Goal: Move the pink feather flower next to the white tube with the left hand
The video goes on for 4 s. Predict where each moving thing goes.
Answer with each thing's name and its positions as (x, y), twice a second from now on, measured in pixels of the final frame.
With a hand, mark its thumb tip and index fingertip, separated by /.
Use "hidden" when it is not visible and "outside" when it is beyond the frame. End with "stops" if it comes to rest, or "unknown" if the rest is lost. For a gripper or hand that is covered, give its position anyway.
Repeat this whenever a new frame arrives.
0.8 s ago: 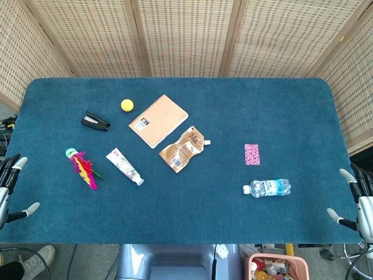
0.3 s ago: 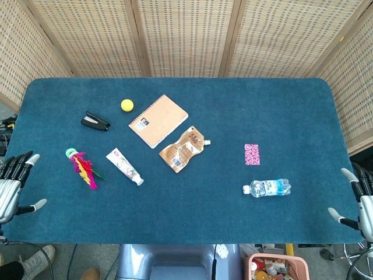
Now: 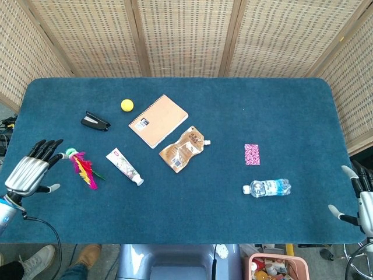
pink feather shuttlecock: (83, 168) (83, 168) (83, 168) (85, 169) (88, 171) (98, 178) (103, 191) (100, 195) (100, 195)
left robot hand: (59, 185)/(69, 156) (80, 181)/(89, 166) (83, 176)/(87, 170) (81, 174)/(82, 169) (80, 173)/(78, 170) (82, 176)/(82, 172) (85, 181)/(86, 177) (80, 191)/(79, 145) (48, 189)/(36, 144)

